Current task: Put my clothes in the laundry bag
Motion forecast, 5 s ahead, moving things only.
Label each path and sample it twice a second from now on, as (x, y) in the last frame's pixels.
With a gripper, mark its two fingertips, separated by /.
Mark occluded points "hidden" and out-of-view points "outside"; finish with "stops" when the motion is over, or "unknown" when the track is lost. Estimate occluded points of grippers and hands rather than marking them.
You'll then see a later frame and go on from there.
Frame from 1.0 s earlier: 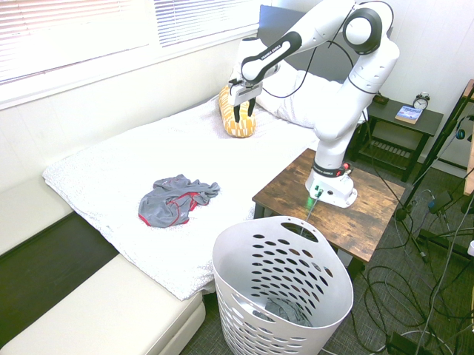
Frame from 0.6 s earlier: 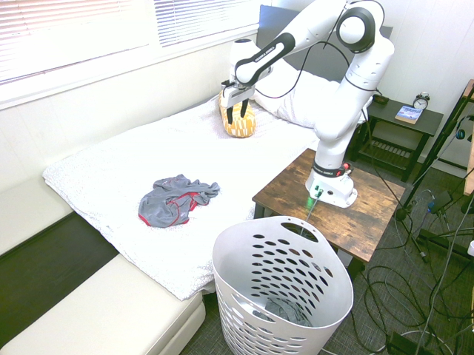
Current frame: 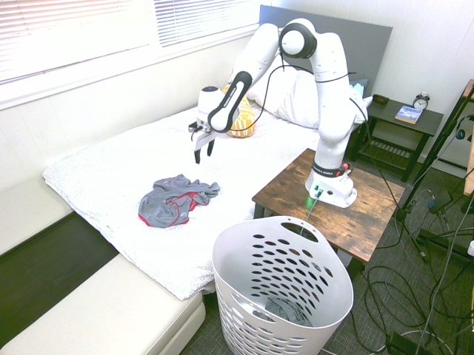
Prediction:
gray shirt with red trim: (175, 200) (175, 200) (175, 200) (175, 200) (176, 200) (176, 198) (178, 189) (187, 165) (213, 154) (256, 192) (273, 222)
robot gripper: (198, 163)/(209, 156) (196, 188)/(206, 181) (199, 199)/(208, 191) (201, 201)/(207, 195) (203, 198)/(206, 195) (202, 191)/(204, 189) (194, 172)/(196, 169) (192, 135)/(194, 132) (219, 116)/(220, 112) (262, 156)/(262, 151) (286, 189)/(285, 185)

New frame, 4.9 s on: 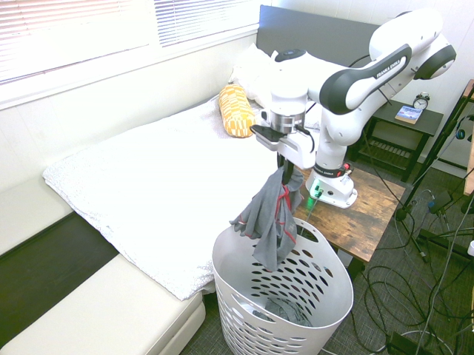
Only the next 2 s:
gray shirt with red trim: (272, 218) (275, 233) (276, 254) (274, 286) (273, 305)
robot gripper: (285, 185)/(284, 180) (290, 202)/(287, 197) (283, 205)/(279, 197) (259, 185)/(255, 174) (244, 174)/(241, 160)

